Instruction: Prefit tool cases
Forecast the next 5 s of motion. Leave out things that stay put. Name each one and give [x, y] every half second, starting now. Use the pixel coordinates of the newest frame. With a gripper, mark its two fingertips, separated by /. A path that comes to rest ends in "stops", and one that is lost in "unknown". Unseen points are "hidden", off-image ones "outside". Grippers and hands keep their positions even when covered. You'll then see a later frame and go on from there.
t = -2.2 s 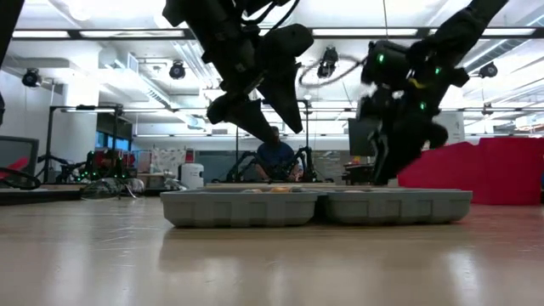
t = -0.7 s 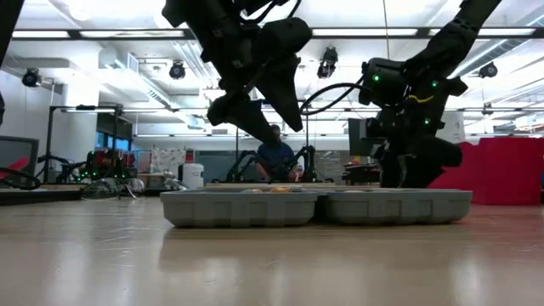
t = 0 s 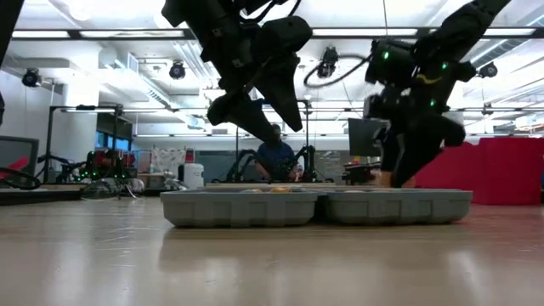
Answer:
orange tape measure: [393, 180] [377, 114] [371, 108] [365, 102] [358, 97] [346, 93] [335, 88] [326, 91] [319, 95] [311, 99] [258, 113]
robot's left gripper: [278, 145]/[300, 129] [307, 117]/[329, 104] [318, 120]/[338, 82] [338, 107]/[357, 71] [333, 113]/[355, 75] [333, 105]/[352, 73] [336, 100]/[350, 76] [343, 94]/[350, 82] [346, 91]/[353, 80] [327, 110]/[335, 100] [270, 122]/[279, 115]
robot's right gripper: [394, 188]/[382, 186] [378, 119]/[364, 125] [379, 103]/[362, 110] [370, 115]/[354, 119] [357, 99]/[342, 105] [343, 84]/[330, 91] [329, 88]/[318, 96] [326, 91]/[316, 96] [326, 90]/[314, 96] [351, 93]/[337, 99] [387, 113]/[372, 118]

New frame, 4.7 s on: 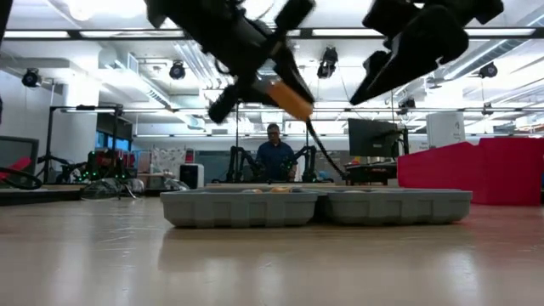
orange tape measure: [288, 99] [237, 122] [223, 139] [216, 126] [208, 113] [218, 115] [252, 140] [279, 96] [294, 60] [298, 44] [304, 31]
robot's left gripper: [305, 110]/[313, 102] [253, 137]/[262, 131] [236, 154]/[245, 150] [212, 133]/[221, 129] [207, 128]/[217, 124] [230, 136]/[239, 131] [272, 152]/[279, 144] [296, 100]/[301, 91] [313, 50]/[316, 41] [313, 43]/[316, 33] [323, 24]/[326, 14]
robot's right gripper: [367, 96]/[352, 103] [392, 122]/[379, 124] [380, 112]/[369, 115] [380, 112]/[370, 116] [380, 114]/[371, 117] [380, 115]/[371, 117] [374, 97]/[357, 110] [342, 84]/[332, 109] [321, 56]/[315, 78] [317, 34]/[310, 58] [311, 22]/[305, 44]

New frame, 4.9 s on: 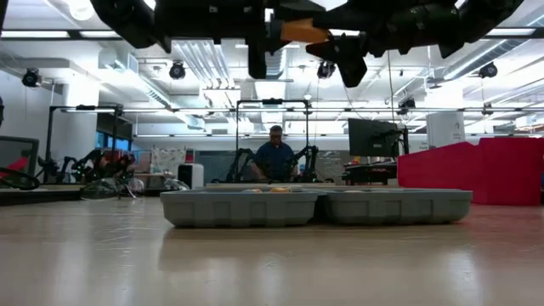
orange tape measure: [304, 31] [305, 32] [307, 38] [314, 50] [332, 72] [335, 90] [328, 80] [319, 47] [312, 11] [307, 10] [303, 9]
robot's left gripper: [322, 23]/[325, 12] [323, 22]/[326, 12] [331, 29]/[335, 15] [324, 36]/[330, 22] [306, 63]/[314, 53] [299, 77]/[309, 73] [302, 96]/[311, 98] [281, 42]/[286, 52] [271, 15]/[274, 28] [275, 12]/[275, 25] [285, 14]/[285, 17]
robot's right gripper: [312, 25]/[306, 47] [310, 24]/[306, 39] [313, 33]/[310, 41] [315, 44]/[313, 51] [333, 74]/[333, 80] [337, 92]/[338, 97] [333, 82]/[334, 89] [318, 42]/[319, 50] outside/[315, 2] outside [308, 6]/[307, 14]

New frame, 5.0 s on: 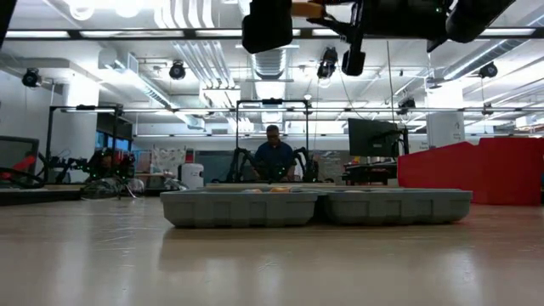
robot's left gripper: [285, 14]/[285, 17] [292, 16]/[292, 29] [293, 9]/[292, 34] [294, 6]/[293, 24] outside/[303, 12] outside/[304, 9] outside/[305, 9] outside/[307, 6] outside/[307, 6] outside/[305, 7] [303, 1]/[305, 8]
robot's right gripper: [308, 6]/[307, 14] [307, 19]/[306, 28] [307, 18]/[307, 26] [308, 10]/[307, 18] [309, 1]/[308, 9] outside/[308, 5] outside/[308, 4] outside/[308, 4] outside/[308, 3] outside/[316, 7] [342, 5]/[337, 27]

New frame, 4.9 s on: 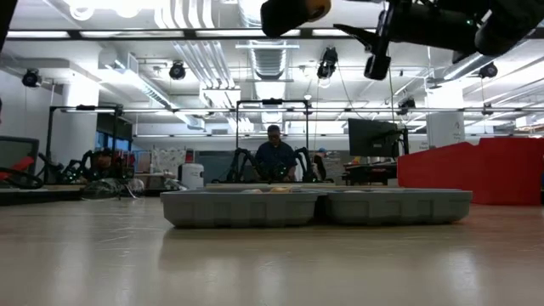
orange tape measure: [309, 5] [307, 6] [304, 16] [300, 42] [297, 67] [324, 93] [314, 107] [285, 104] [254, 96] [227, 110] [204, 136]
open gray tool case: [316, 207] [316, 207] [316, 207] [316, 207] [316, 207] [316, 207] [316, 207] [303, 208] [287, 209] [280, 210] [280, 210]
robot's left gripper: [302, 2]/[304, 10] outside/[304, 4] [296, 24]/[304, 24] [267, 69]/[277, 66] [278, 74]/[289, 69] [325, 95]/[335, 88] [315, 118]/[322, 108] [296, 131]/[301, 118] [246, 136]/[250, 119] [232, 86]/[235, 69] [199, 147]/[206, 135]
robot's right gripper: outside/[332, 22] [365, 31]/[361, 53] [382, 38]/[378, 59] [389, 33]/[383, 52] [389, 40]/[383, 57] [389, 39]/[384, 56] stops

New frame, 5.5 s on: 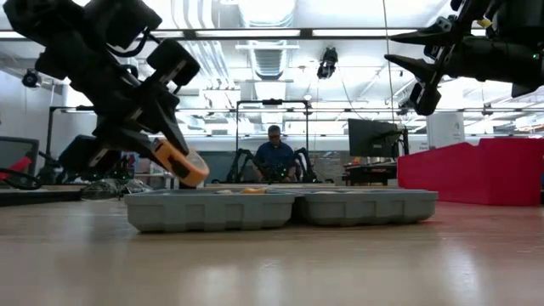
orange tape measure: [181, 163] [205, 125] [228, 86] [245, 58] [251, 46] [268, 43] [297, 39] [292, 53] [259, 94] [216, 122] [192, 153]
robot's left gripper: [176, 167]/[186, 155] [198, 151]/[207, 140] [241, 80]/[245, 69] [244, 64]/[248, 53] [251, 52]/[253, 39] [261, 52]/[263, 38] [295, 53]/[299, 39] [297, 52]/[302, 38] [260, 99]/[265, 85] [215, 125]/[223, 112] [188, 156]/[199, 145]
robot's right gripper: [389, 41]/[385, 54] [389, 42]/[385, 53] [376, 40]/[372, 57] [330, 45]/[327, 64] [322, 29]/[315, 47] [325, 27]/[316, 44] [326, 27]/[318, 46] [327, 26]/[319, 46] [344, 22]/[337, 37] [347, 31]/[340, 47] [346, 30]/[340, 45]

